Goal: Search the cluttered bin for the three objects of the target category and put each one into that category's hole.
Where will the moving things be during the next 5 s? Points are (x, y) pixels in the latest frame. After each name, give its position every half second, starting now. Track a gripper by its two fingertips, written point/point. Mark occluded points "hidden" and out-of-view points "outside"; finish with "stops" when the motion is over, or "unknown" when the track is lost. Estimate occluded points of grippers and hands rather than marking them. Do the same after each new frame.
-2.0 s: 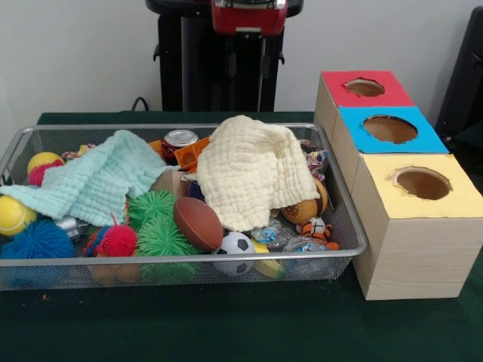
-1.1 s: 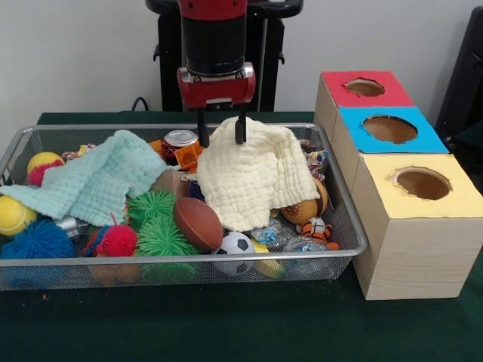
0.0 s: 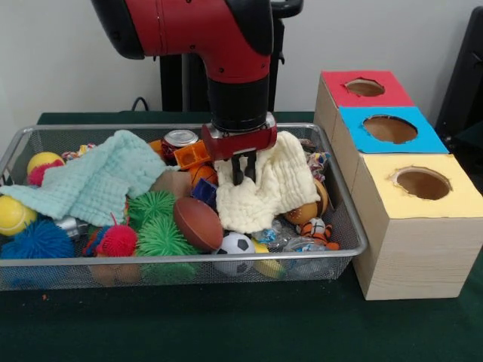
cream cloth: (263, 181) (243, 183) (195, 172) (151, 187) (142, 196) stops
blue toy block: (205, 192) hidden hidden hidden (207, 205) stops
gripper: (244, 188)/(244, 188) (223, 171)/(223, 171) (170, 156)/(170, 156) (134, 162)/(124, 164) (164, 158)/(135, 167) (270, 157)/(245, 168) (353, 178)/(332, 188) (323, 195)/(301, 203) (311, 198)/(289, 205) (319, 216)/(297, 224) (317, 229)/(300, 235)

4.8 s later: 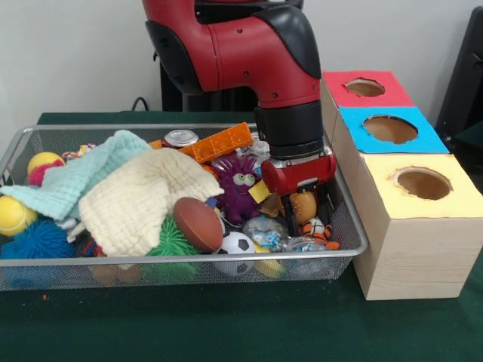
plush tiger toy: (319, 235) (317, 232) (308, 181) (311, 123) (345, 106) (370, 106) (369, 102) stops
toy hamburger: (303, 202) (302, 200) (300, 191) (307, 201) (314, 214) stops
yellow cheese wedge: (275, 182) (275, 181) (274, 182) (278, 191) (283, 204) (285, 208) stops
blue toy block: (207, 205) (209, 204) (213, 201) (216, 201) stops
gripper: (320, 225)/(298, 233) (313, 233)/(312, 233) (308, 196)/(307, 196) (302, 102)/(301, 102) (340, 94)/(339, 94) (367, 99)/(366, 99) (381, 99)/(359, 105) (380, 100)/(358, 106) stops

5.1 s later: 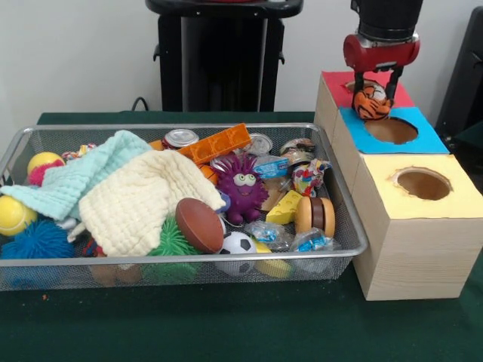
purple spiky monster toy: (241, 189) (241, 189) (241, 189) (241, 189) (241, 189) (242, 189) (236, 186) (238, 185) (235, 183) (225, 177) (208, 185)
long orange brick: (214, 145) (214, 145) (214, 145) (214, 145) (214, 145) (213, 147) (211, 146) (212, 145) (211, 143) (205, 138) (201, 154)
blue toy block: (217, 202) (217, 202) (217, 202) (217, 202) (217, 203) (220, 206) (242, 217) (242, 217) (243, 216) (238, 212) (243, 220)
crushed plastic bottle: (266, 167) (266, 167) (266, 167) (266, 167) (266, 167) (268, 168) (268, 172) (270, 170) (268, 166) (253, 162) (252, 189)
gripper: (382, 103)/(360, 108) (404, 114)/(382, 117) (423, 118)/(400, 121) (373, 126)/(347, 127) (262, 152)/(232, 152) (246, 189)/(218, 192) (281, 200)/(256, 205) (292, 198)/(269, 204) (287, 190)/(267, 196) (263, 180)/(245, 185) (229, 201)/(212, 206)

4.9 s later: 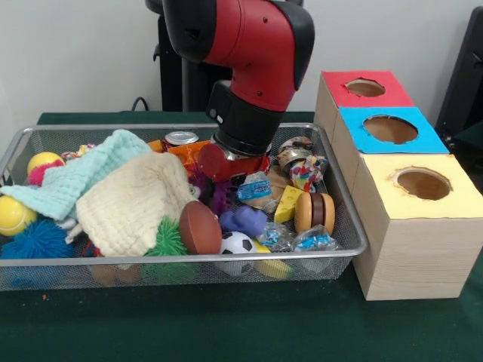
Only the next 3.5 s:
cream cloth: (134, 201) (127, 201) (115, 202) (105, 196) (100, 193) (96, 215) (107, 214) (112, 213)
purple spiky monster toy: (210, 186) (192, 182) (185, 173) (197, 175) (200, 176) (208, 181) (219, 182) (223, 182)
long orange brick: (202, 154) (198, 155) (217, 167) (220, 164) (220, 164) (220, 161) stops
mint green cloth: (91, 179) (88, 177) (86, 177) (81, 175) (79, 176) (85, 185) (93, 184) (97, 183)
brown toy football: (200, 229) (202, 230) (202, 233) (202, 233) (202, 233) (208, 236) (218, 244) (222, 248)
blue toy block: (243, 221) (241, 216) (244, 219) (244, 219) (244, 219) (253, 216) (262, 211) (266, 209)
small soccer ball: (235, 253) (235, 253) (236, 253) (236, 253) (236, 253) (246, 252) (261, 250) (266, 250)
white baseball: hidden hidden (210, 226) (210, 226) (210, 226) (221, 226) (236, 222) (242, 220)
crushed plastic bottle: (253, 189) (245, 189) (240, 196) (246, 197) (248, 197) (251, 193) (265, 187) (271, 184)
gripper: (216, 212)/(201, 217) (186, 191)/(171, 198) (144, 156)/(128, 164) (112, 142)/(95, 151) (145, 175)/(124, 184) (151, 204)/(126, 211) (172, 199)/(148, 207) (208, 175)/(189, 185)

